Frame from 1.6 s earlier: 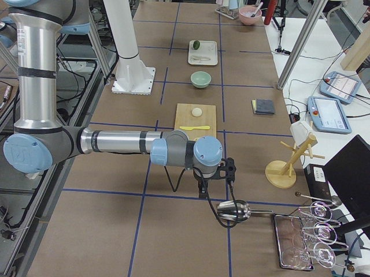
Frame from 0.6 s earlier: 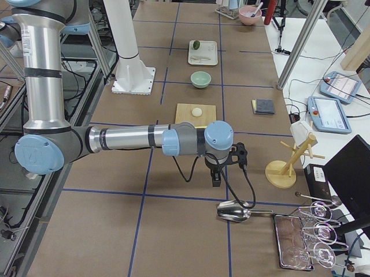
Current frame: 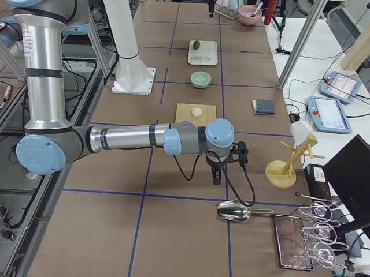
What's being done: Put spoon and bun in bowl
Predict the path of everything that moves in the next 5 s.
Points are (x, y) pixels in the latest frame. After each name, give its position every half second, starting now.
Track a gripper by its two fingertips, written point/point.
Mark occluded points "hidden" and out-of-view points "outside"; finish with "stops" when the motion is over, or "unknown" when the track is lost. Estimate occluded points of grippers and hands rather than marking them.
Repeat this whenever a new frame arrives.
white spoon: (200, 58) (200, 58) (200, 58) (200, 58) (200, 58) (200, 58) (203, 55) (206, 53) (208, 50) (211, 50) (213, 50)
robot's left gripper: (212, 13)/(210, 18) (207, 36)/(206, 42) (206, 47)/(205, 53) (203, 53)/(202, 59) (203, 54)/(202, 60) (202, 55)/(202, 60) (202, 56)/(202, 60) (203, 57)/(203, 58) (208, 49)/(208, 50) (212, 47)/(213, 49) (212, 50)/(213, 51)
robot's right gripper: (214, 159)/(215, 179) (216, 150)/(217, 170) (214, 125)/(213, 143) (208, 110)/(207, 126) (207, 105)/(205, 120) (207, 104)/(205, 120) (207, 104)/(205, 120) (206, 104)/(205, 120) (204, 101)/(202, 115) (197, 100)/(196, 112) (196, 102)/(195, 112)

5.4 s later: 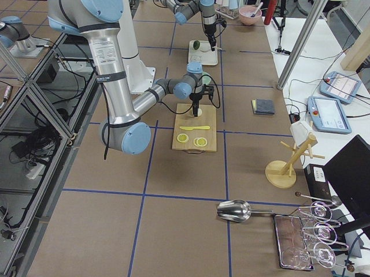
white bun: (197, 112) (198, 112) (202, 109) (206, 106) (209, 103) (209, 99) (205, 88) (203, 79) (204, 75) (205, 70) (202, 75)
white spoon: (215, 50) (214, 50) hidden hidden hidden hidden (208, 78) stops
robot's left gripper: (212, 50)/(213, 51) (211, 51)/(212, 52) (210, 58)/(210, 59) (206, 71)/(207, 72) (206, 75)/(207, 76) (207, 70)/(209, 74) (212, 53)/(215, 59) (218, 34)/(219, 41) (223, 24)/(224, 32) (225, 21)/(226, 29) (225, 21)/(226, 29)
robot's right gripper: (197, 106)/(196, 116) (198, 111)/(198, 116) (202, 110)/(202, 111) (208, 104)/(207, 106) (209, 102)/(208, 104) (209, 99)/(209, 101) (205, 89)/(205, 90) (203, 77)/(203, 78) (204, 71)/(203, 72) (205, 70)/(204, 71) (205, 65)/(204, 74)

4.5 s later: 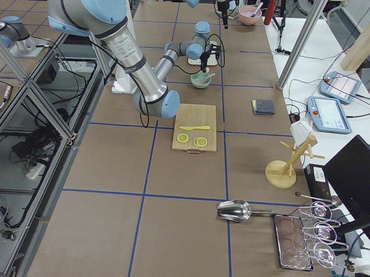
white bun: (205, 70) (202, 76) (198, 82) stops
robot's left gripper: (225, 21)/(226, 29) (225, 21)/(226, 29) (225, 21)/(226, 29) (225, 21)/(226, 29) (228, 12)/(227, 20) outside/(226, 1) outside outside outside stops
robot's right gripper: (205, 69)/(204, 72) (205, 64)/(203, 74) (205, 66)/(203, 76) (206, 66)/(204, 76) (209, 72)/(209, 82) (216, 94)/(218, 106) (216, 126)/(220, 140) (214, 151)/(217, 170) (208, 159)/(211, 179) (206, 165)/(207, 185) (204, 169)/(206, 189)

